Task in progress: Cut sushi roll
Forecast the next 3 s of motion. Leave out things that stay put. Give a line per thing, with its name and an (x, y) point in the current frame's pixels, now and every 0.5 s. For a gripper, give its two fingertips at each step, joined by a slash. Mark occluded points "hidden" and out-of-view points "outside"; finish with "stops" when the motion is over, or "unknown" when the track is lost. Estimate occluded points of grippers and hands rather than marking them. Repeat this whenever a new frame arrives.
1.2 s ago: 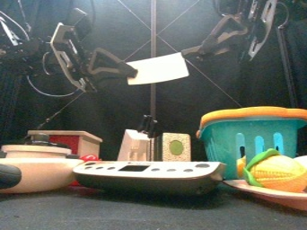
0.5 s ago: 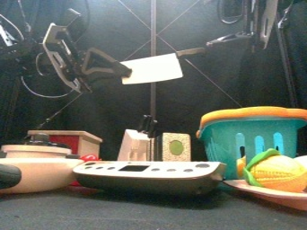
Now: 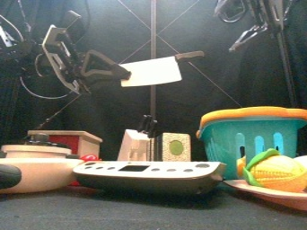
toy cleaver with white blade: (155, 70) (154, 72) (154, 72) (154, 72) (154, 73) (153, 76) (152, 84)
left gripper: (130, 74)/(129, 77) (130, 75)/(128, 78) (129, 75)/(128, 78) (129, 75)/(128, 78) (129, 76)/(127, 80) (128, 80)/(127, 83) (127, 86)/(125, 90)
right gripper: (215, 15)/(230, 50) (214, 53)/(220, 77) (198, 47)/(196, 73) (193, 48)/(189, 74) (191, 58)/(189, 77) (190, 68)/(189, 73) (186, 67)/(186, 78)

